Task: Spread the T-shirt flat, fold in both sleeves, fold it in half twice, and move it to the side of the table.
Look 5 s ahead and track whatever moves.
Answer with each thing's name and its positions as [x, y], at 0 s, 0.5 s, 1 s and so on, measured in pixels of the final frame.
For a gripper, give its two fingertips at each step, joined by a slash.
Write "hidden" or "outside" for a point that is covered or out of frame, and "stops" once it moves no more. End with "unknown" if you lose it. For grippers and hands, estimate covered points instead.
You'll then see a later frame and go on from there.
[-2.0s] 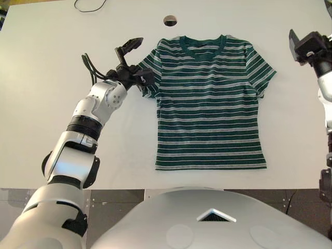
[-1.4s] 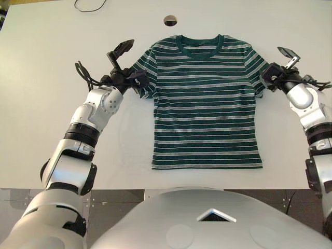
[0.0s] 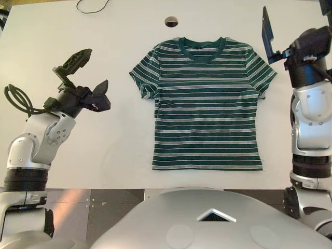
left gripper: [92, 49]/[107, 80] [131, 57]/[132, 85] [140, 47]/[140, 76] [136, 59]/[139, 74] [139, 72]/[139, 74] [148, 70]/[149, 72] [158, 68]/[158, 71] [170, 66]/[171, 71] [171, 46]/[174, 60] [146, 6]/[158, 26] [146, 7]/[161, 27]
right gripper: [317, 0]/[265, 6] [317, 0]/[265, 11] [322, 0]/[268, 11] [328, 0]/[272, 12] [331, 0]/[276, 9] [330, 0]/[275, 11] [329, 0]/[274, 14] [330, 8]/[280, 25] [324, 44]/[293, 67] [292, 53]/[274, 82] [285, 48]/[270, 78]

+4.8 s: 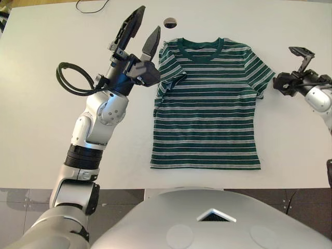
left gripper: [144, 6]/[159, 26] [148, 9]/[163, 29] [144, 6]/[160, 26] [132, 18]/[151, 35] [125, 32]/[145, 45] [126, 41]/[144, 53] [126, 50]/[144, 62] [132, 81]/[144, 93] [139, 116]/[144, 130] [148, 142]/[148, 156] [153, 147]/[150, 162]
right gripper: [289, 47]/[273, 78] [278, 50]/[265, 78] [270, 64]/[266, 72] [265, 63]/[263, 67] [257, 60]/[256, 63] [268, 41]/[267, 45] [244, 56]/[243, 59] [244, 81]/[242, 89] [251, 107]/[249, 121] [253, 128]/[252, 144] [259, 142]/[258, 157]

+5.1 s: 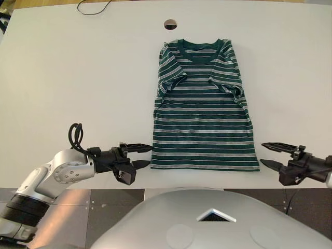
green striped T-shirt: [203, 108] [202, 107] [202, 107] [202, 105] [200, 99] [201, 81] [202, 72] [201, 73] [201, 73] [198, 72] [197, 91]
left gripper: [154, 148]/[150, 162] [157, 154]/[155, 164] [156, 160]/[156, 162] [159, 153]/[158, 156] [155, 130]/[155, 132] [156, 81]/[157, 83] [153, 46]/[156, 51] [138, 33]/[150, 46] [114, 34]/[136, 45] [117, 29]/[142, 43] [135, 39]/[155, 57]
right gripper: [261, 144]/[260, 160] [248, 146]/[249, 160] [245, 156]/[246, 159] [247, 145]/[247, 148] [254, 119]/[254, 122] [251, 65]/[249, 68] [255, 35]/[249, 41] [256, 18]/[242, 35] [243, 30]/[230, 50] [225, 50]/[219, 69] [208, 89]/[209, 105]

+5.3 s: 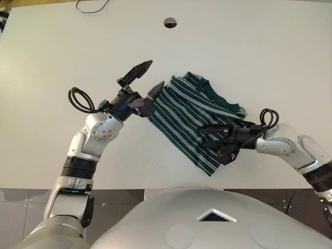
green striped T-shirt: [198, 120] [198, 120] [198, 120] [198, 120] [197, 119] [196, 118] [192, 117] [190, 112] [195, 96] [200, 79] [200, 79]
left gripper: [153, 61]/[164, 81] [154, 68]/[163, 88] [155, 76]/[161, 95] [155, 81]/[160, 98] [154, 80]/[159, 98] [154, 79]/[159, 97] [124, 42]/[143, 62] [99, 14]/[129, 35] [94, 20]/[125, 37] [89, 26]/[120, 40] [147, 84]/[148, 101]
right gripper: [198, 129]/[203, 144] [196, 101]/[196, 118] [194, 73]/[190, 91] [189, 59]/[184, 79] [181, 67]/[178, 87] [172, 74]/[172, 95] [181, 68]/[177, 88] [189, 62]/[183, 81] [196, 57]/[195, 71] [203, 52]/[208, 61] [262, 90]/[256, 106]

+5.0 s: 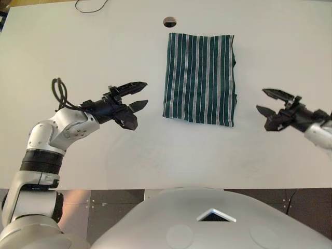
green striped T-shirt: [200, 79] [200, 79] [200, 80] [200, 81] [200, 81] [198, 98] [198, 99] [196, 89] [193, 82] [192, 77] [190, 76]
left gripper: [147, 84]/[148, 101] [162, 97]/[156, 111] [174, 97]/[169, 109] [175, 104]/[172, 110] [174, 108]/[172, 110] [169, 125]/[168, 128] [169, 106]/[168, 109] [169, 76]/[169, 79] [164, 63]/[166, 66] [164, 44]/[172, 57] [132, 37]/[156, 54]
right gripper: [262, 90]/[256, 106] [242, 107]/[241, 122] [229, 99]/[230, 115] [225, 106]/[226, 113] [225, 112]/[226, 115] [227, 132]/[228, 135] [227, 114]/[228, 117] [228, 84]/[228, 88] [228, 70]/[227, 73] [241, 39]/[231, 52] [229, 32]/[216, 50]

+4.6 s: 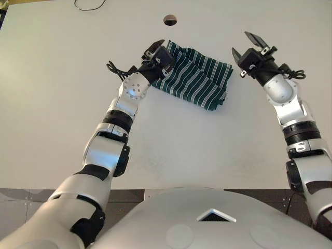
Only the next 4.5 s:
green striped T-shirt: [191, 76] [189, 76] [190, 76] [190, 76] [191, 76] [194, 74] [198, 72] [200, 71] [203, 63] [267, 62]
left gripper: [164, 40]/[174, 56] [123, 36]/[151, 54] [119, 44]/[149, 58] [115, 52]/[146, 63] [113, 59]/[145, 67] [114, 63]/[145, 71] [114, 68]/[145, 74] [116, 71]/[147, 76] [120, 70]/[150, 75] [117, 75]/[147, 77]
right gripper: [245, 32]/[232, 48] [225, 32]/[212, 51] [216, 50]/[209, 61] [207, 68]/[206, 72] [204, 75]/[208, 75] [211, 65]/[215, 68] [218, 54]/[222, 60] [199, 66]/[209, 52] [192, 65]/[199, 60] [259, 57]/[262, 60]

